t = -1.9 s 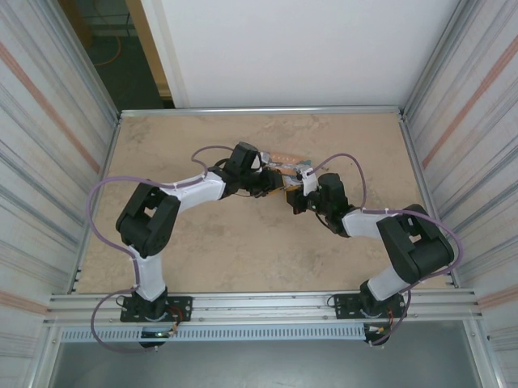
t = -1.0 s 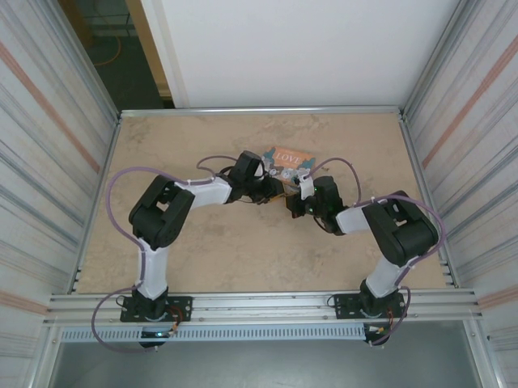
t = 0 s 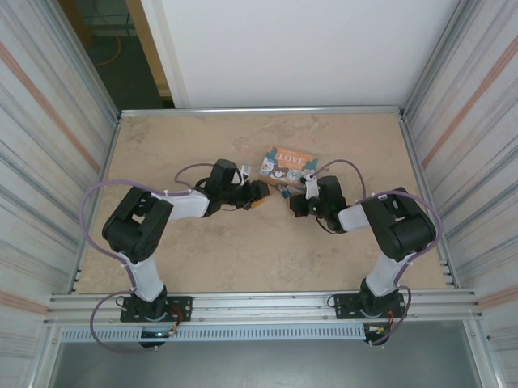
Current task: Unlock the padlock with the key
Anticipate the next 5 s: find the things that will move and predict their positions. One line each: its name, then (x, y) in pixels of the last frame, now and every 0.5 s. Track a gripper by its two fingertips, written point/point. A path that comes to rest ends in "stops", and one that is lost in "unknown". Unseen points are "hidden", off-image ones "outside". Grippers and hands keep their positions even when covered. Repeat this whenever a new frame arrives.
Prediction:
orange LOVE tin box: (288, 168) (288, 168) (288, 168) (288, 168) (288, 168) (288, 168) (288, 168) (288, 167) (288, 168) (286, 172) (282, 177)
small blue padlock: (285, 192) (285, 192) (286, 192) (285, 192) (284, 192) (284, 192) (284, 192) (284, 192) (282, 193) (279, 196) (276, 201)
robot's left gripper: (265, 199)/(272, 194) (266, 192)/(271, 186) (269, 196)/(273, 189) (273, 197)/(277, 190) (277, 196)/(281, 189) (280, 196)/(284, 190) (282, 195)/(285, 190) (283, 192)/(284, 190) (281, 192)/(282, 190) (276, 194)/(277, 192) (271, 201)/(272, 200)
robot's right gripper: (288, 199)/(289, 199) (289, 198)/(290, 198) (289, 199)/(289, 199) (287, 199)/(287, 200) (286, 199)/(286, 199) (285, 199)/(286, 199) (285, 198)/(285, 199) (284, 197)/(285, 197) (286, 191)/(291, 195) (284, 193)/(296, 189) (283, 209)/(294, 195)

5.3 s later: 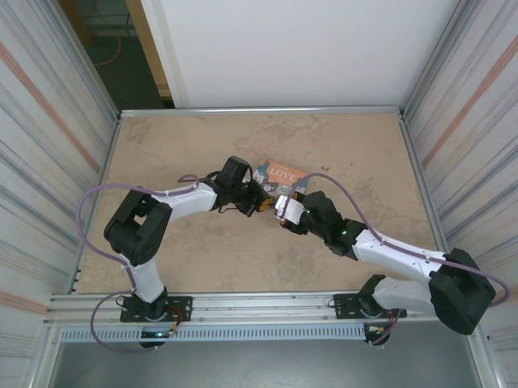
orange LOVE tin box: (280, 181) (280, 182) (280, 183) (280, 183) (280, 183) (281, 182) (282, 181) (284, 180) (287, 181) (292, 182) (298, 179)
small blue padlock: (274, 204) hidden hidden hidden hidden hidden hidden (281, 204) (284, 206) (295, 205) (302, 205)
small silver key: hidden hidden hidden hidden hidden hidden hidden (283, 210) (287, 212) (299, 213) (303, 213)
robot's left gripper: (270, 204)/(271, 203) (270, 205)/(271, 204) (271, 205)/(272, 204) (271, 205)/(272, 204) (271, 205)/(272, 204) (271, 206)/(272, 204) (271, 206)/(271, 204) (276, 204)/(276, 203) (276, 213)/(282, 206) (254, 193)/(263, 186) (238, 178)/(252, 174)
robot's right gripper: (283, 214)/(291, 198) (280, 218)/(286, 203) (279, 213)/(282, 206) (277, 210)/(278, 207) (275, 210)/(276, 208) (275, 210)/(275, 208) (274, 209)/(275, 208) (281, 208)/(281, 207) (286, 214)/(287, 214) (299, 214)/(299, 214) (301, 215)/(302, 216)

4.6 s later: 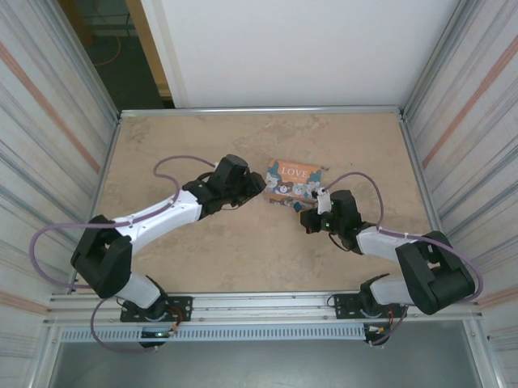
orange LOVE tin box: (293, 182) (298, 179) (302, 178) (303, 178) (303, 178) (303, 178) (301, 178) (297, 178) (287, 180) (281, 181) (280, 181)
robot's left gripper: (252, 192)/(263, 185) (238, 177)/(251, 173) (232, 175)/(248, 171) (227, 172)/(248, 168) (232, 166)/(252, 164) (249, 177)/(265, 175) (269, 182)/(281, 177) (274, 184)/(284, 180) (260, 194)/(271, 189) (250, 185)/(263, 180) (238, 175)/(253, 172)
robot's right gripper: (299, 214)/(299, 214) (302, 216)/(302, 216) (305, 213)/(305, 213) (311, 209)/(318, 211) (318, 193)/(337, 201) (323, 175)/(341, 184) (314, 170)/(331, 179) (304, 170)/(322, 176) (285, 168)/(303, 172) (297, 166)/(316, 171) (311, 167)/(330, 172)

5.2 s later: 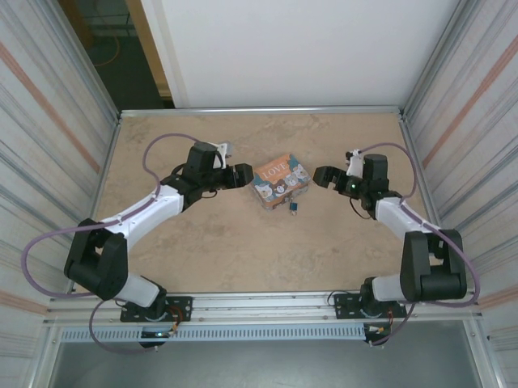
robot's left gripper: (238, 175)/(253, 174) (245, 178)/(258, 176) (253, 181)/(264, 178) (265, 177)/(274, 174) (270, 180)/(279, 177) stops
robot's right gripper: (314, 173)/(332, 179) (313, 192)/(328, 198) (305, 200)/(315, 204) (296, 196)/(305, 198) (288, 195)/(297, 195) (286, 197)/(295, 197) (284, 198)/(291, 197) (284, 199)/(290, 198) (287, 201)/(290, 200) (290, 201)/(291, 201) (293, 199)/(293, 199)

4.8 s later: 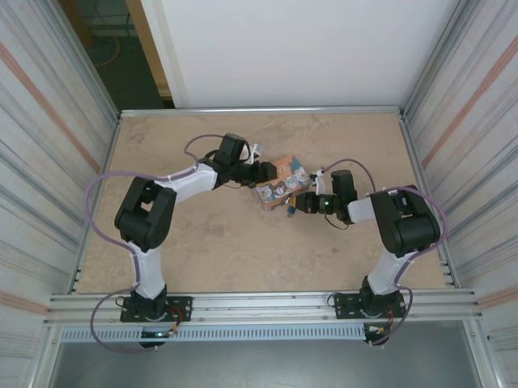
orange LOVE tin box: (281, 183) (279, 182) (277, 182) (275, 181) (273, 180) (271, 181) stops
small blue padlock: (291, 208) (292, 205) (292, 202) (292, 199) (294, 195) (302, 192) (311, 190) (320, 192) (320, 205) (318, 217) (312, 232)
small silver key: (290, 215) (289, 212) (288, 209) (287, 206) (289, 202) (297, 199) (307, 197) (316, 200) (318, 213) (317, 227) (311, 242)
robot's left gripper: (270, 181)/(279, 178) (270, 184)/(279, 181) (270, 185)/(279, 181) (270, 185)/(279, 182) (269, 185)/(278, 182) (267, 185)/(276, 182) (251, 175)/(262, 173) (219, 174)/(232, 174) (178, 179)/(198, 177) (165, 186)/(191, 185) (160, 189)/(187, 187)
robot's right gripper: (292, 201)/(292, 201) (294, 197)/(294, 197) (294, 196)/(294, 196) (294, 193)/(294, 193) (295, 189)/(295, 190) (305, 185)/(305, 185) (314, 184)/(315, 184) (323, 185)/(323, 185) (322, 194)/(322, 195) (321, 209)/(321, 209) (311, 225)/(312, 225)

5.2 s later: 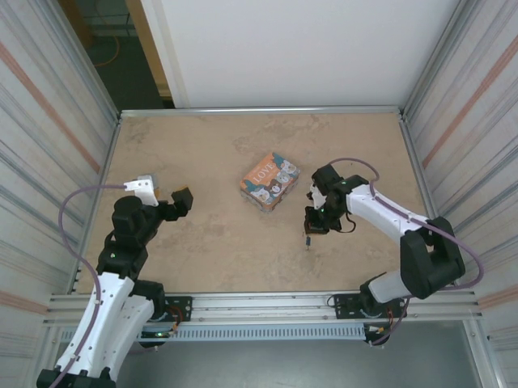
small blue padlock: (308, 239) (303, 241) (298, 244) stops
small silver key: (308, 248) (303, 250) (299, 253) stops
robot's left gripper: (160, 190)/(187, 188) (160, 190)/(187, 189) (161, 192)/(188, 190) (162, 192)/(189, 189) (164, 192)/(190, 189) (164, 192)/(190, 189) (163, 190)/(190, 187) (155, 186)/(183, 181) (144, 173)/(175, 169) (143, 177)/(172, 174) (156, 185)/(184, 185)
robot's right gripper: (307, 232)/(308, 232) (300, 238)/(300, 238) (296, 238)/(297, 238) (295, 238)/(295, 238) (294, 238)/(294, 238) (292, 236)/(296, 236) (296, 219)/(308, 219) (316, 191)/(335, 192) (353, 184)/(381, 190) (359, 187)/(387, 193) (352, 184)/(378, 188)

